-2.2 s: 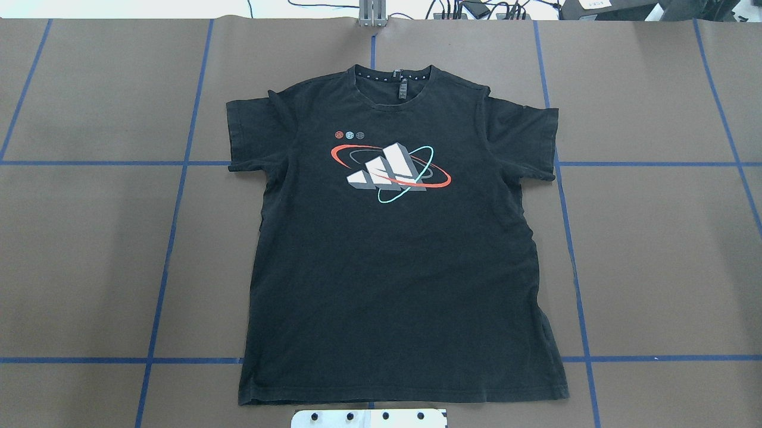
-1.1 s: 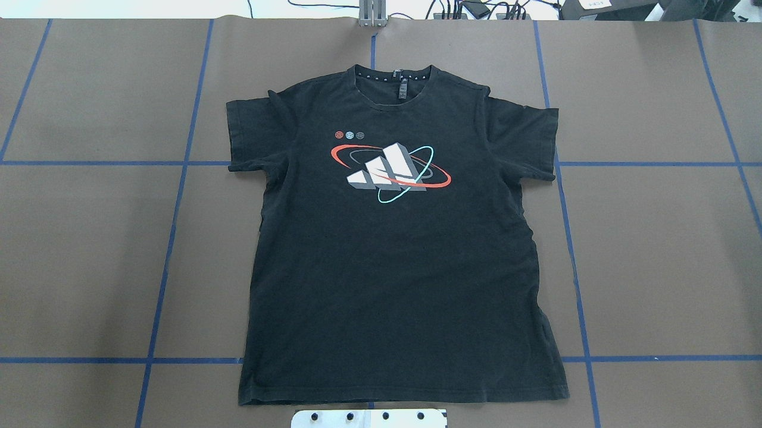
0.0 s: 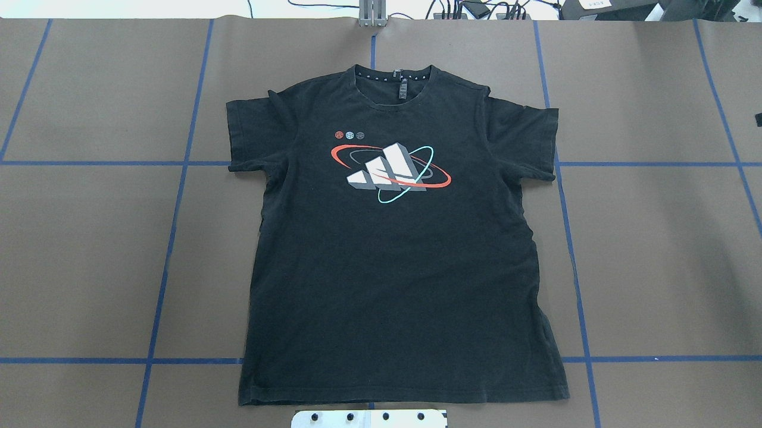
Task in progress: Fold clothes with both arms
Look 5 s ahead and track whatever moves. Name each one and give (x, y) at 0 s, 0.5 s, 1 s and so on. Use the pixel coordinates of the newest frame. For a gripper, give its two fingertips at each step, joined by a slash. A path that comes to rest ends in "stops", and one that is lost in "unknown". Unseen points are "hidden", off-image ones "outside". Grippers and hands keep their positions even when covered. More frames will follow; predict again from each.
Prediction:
robot's right gripper: (753, 119)/outside (622, 77)/(662, 73) (531, 75)/(566, 75) (530, 88)/(563, 89) (542, 100)/(573, 101) (546, 109)/(568, 111) (544, 111)/(559, 112) (549, 108)/(549, 108) (553, 97)/(554, 98) (487, 100)/(487, 100) (439, 103)/(439, 103)

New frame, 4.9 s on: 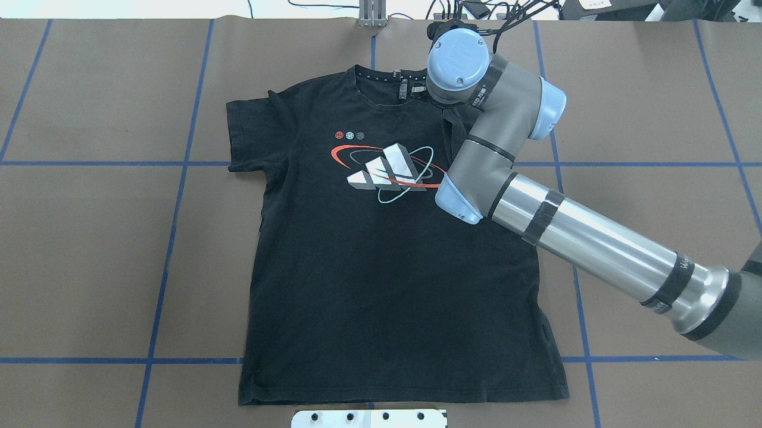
robot's left gripper: outside outside outside outside/(97, 15) (145, 24)/(183, 36) (198, 60)/(237, 64) (216, 89)/(250, 90) (219, 100)/(245, 101) (232, 105)/(242, 106) (239, 102)/(240, 102) (248, 92)/(249, 92)
robot's right gripper: (440, 101)/(441, 101) (435, 113)/(445, 113) (425, 83)/(462, 84) (471, 66)/(516, 62) (581, 83)/(629, 76) (693, 108)/(739, 96) (718, 124)/(761, 111) stops

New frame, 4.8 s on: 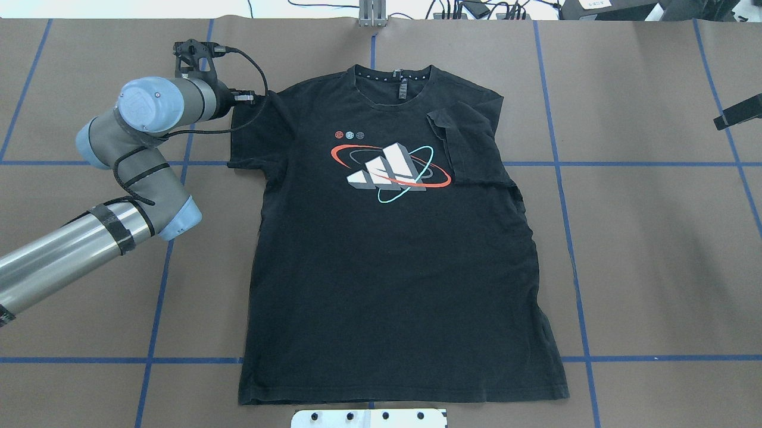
robot's left gripper: (245, 96)/(246, 96) (253, 88)/(254, 88) (277, 91)/(279, 91) (321, 107)/(322, 107) (347, 121)/(348, 121) (353, 120)/(355, 119) (337, 117)/(370, 110) (280, 146)/(324, 144) (245, 182)/(289, 181) (237, 269)/(280, 267) (225, 351)/(270, 349)
robot's right gripper: (718, 124)/(761, 111) (718, 124)/(761, 111) (718, 124)/(761, 111) (718, 124)/(761, 111) (718, 124)/(761, 111) (718, 125)/(761, 112) (713, 120)/(758, 110) (666, 130)/(714, 128) (603, 197)/(655, 201) (558, 278)/(610, 284) (544, 343)/(597, 346)

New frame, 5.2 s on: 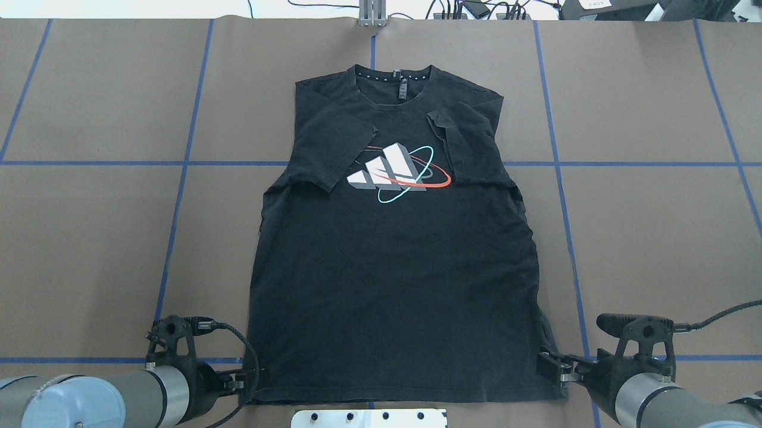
robot's left gripper: (223, 374)/(268, 372) (227, 405)/(267, 403) (236, 407)/(262, 406) (241, 404)/(257, 403) (238, 399)/(257, 399) (242, 398)/(253, 397) (247, 397)/(247, 397) stops
robot's right gripper: (543, 351)/(596, 353) (541, 353)/(594, 356) (541, 354)/(594, 356) (541, 354)/(594, 356) (541, 355)/(594, 357) (541, 355)/(594, 357) (541, 356)/(594, 358) (540, 360)/(592, 364) (534, 380)/(583, 385) (542, 389)/(579, 393) (549, 389)/(582, 391)

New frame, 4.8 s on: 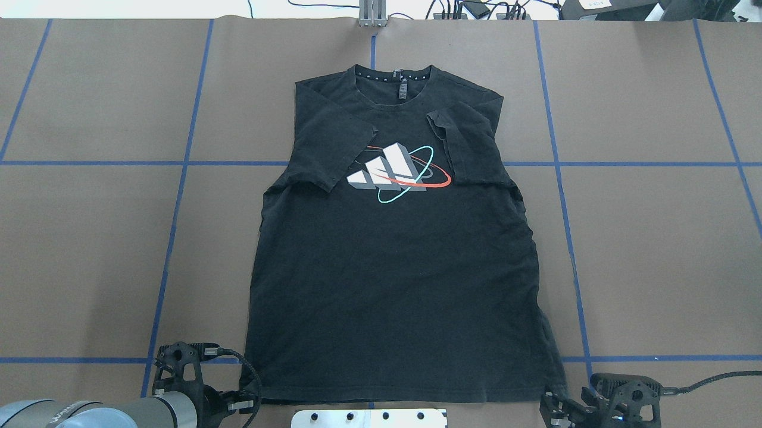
black printed T-shirt: (398, 244) (398, 244) (398, 244) (398, 244) (398, 244) (398, 244) (398, 244) (401, 261) (398, 289) (396, 299) (398, 276)
robot's left gripper: (249, 394)/(249, 394) (250, 393)/(250, 393) (250, 392)/(250, 392) (250, 390)/(250, 390) (250, 390)/(250, 390) (250, 388)/(250, 388) (253, 386)/(253, 386) (240, 407)/(240, 407) outside outside (251, 311)/(251, 311)
robot's right gripper: (547, 389)/(582, 392) (550, 390)/(583, 392) (552, 394)/(581, 395) (543, 398)/(569, 398) (548, 391)/(563, 392) (555, 387)/(556, 387) (549, 385)/(550, 385) (566, 414)/(568, 414) outside outside (568, 359)/(569, 359)

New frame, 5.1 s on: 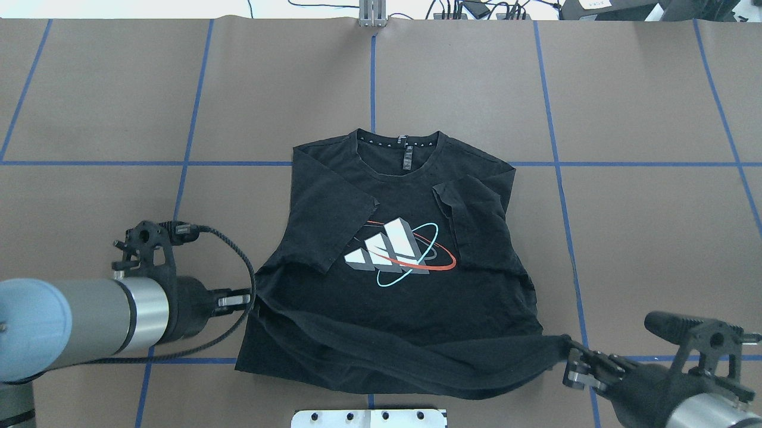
black printed T-shirt: (398, 272) (398, 258) (397, 242) (394, 230) (392, 215) (392, 210) (392, 207) stops
robot's left gripper: (254, 299)/(254, 299) (272, 225)/(272, 225) (270, 180)/(270, 180) (274, 140)/(274, 140) (271, 114)/(271, 114) (274, 107)/(274, 107) (271, 116)/(271, 116) (268, 119)/(268, 119) (273, 111)/(283, 112) (244, 119)/(279, 129) (222, 149)/(261, 153)
robot's right gripper: (565, 348)/(567, 349) (537, 266)/(538, 266) (526, 207)/(528, 207) (506, 150)/(507, 150) (493, 99)/(495, 100) (501, 89)/(502, 89) (515, 107)/(516, 107) (520, 116)/(521, 116) (509, 115)/(520, 115) (503, 110)/(545, 109) (507, 112)/(554, 111)

